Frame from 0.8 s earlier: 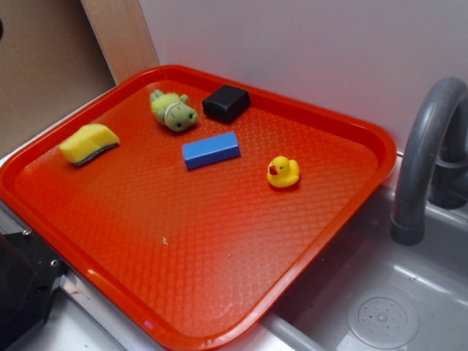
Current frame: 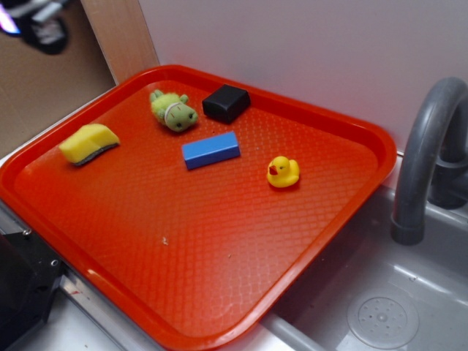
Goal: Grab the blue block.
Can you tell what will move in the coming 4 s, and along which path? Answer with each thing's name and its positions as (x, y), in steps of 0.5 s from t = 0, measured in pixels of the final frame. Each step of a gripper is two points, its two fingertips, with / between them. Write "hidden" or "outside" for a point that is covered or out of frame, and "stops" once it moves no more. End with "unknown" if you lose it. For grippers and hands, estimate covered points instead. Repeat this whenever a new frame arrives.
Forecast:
blue block: (211, 151) (211, 151) (213, 152) (218, 154) (215, 163) (214, 167) (214, 167) (199, 160) (150, 112)
green plush turtle: (173, 112) (173, 112) (172, 108) (168, 98) stops
black robot gripper: (53, 48)/(33, 33) (127, 86)/(107, 60) (181, 122)/(164, 91) (209, 156)/(196, 127) (204, 176)/(193, 144) (203, 188)/(193, 152) (209, 196)/(200, 157) (198, 190)/(190, 152) (156, 134)/(146, 102)

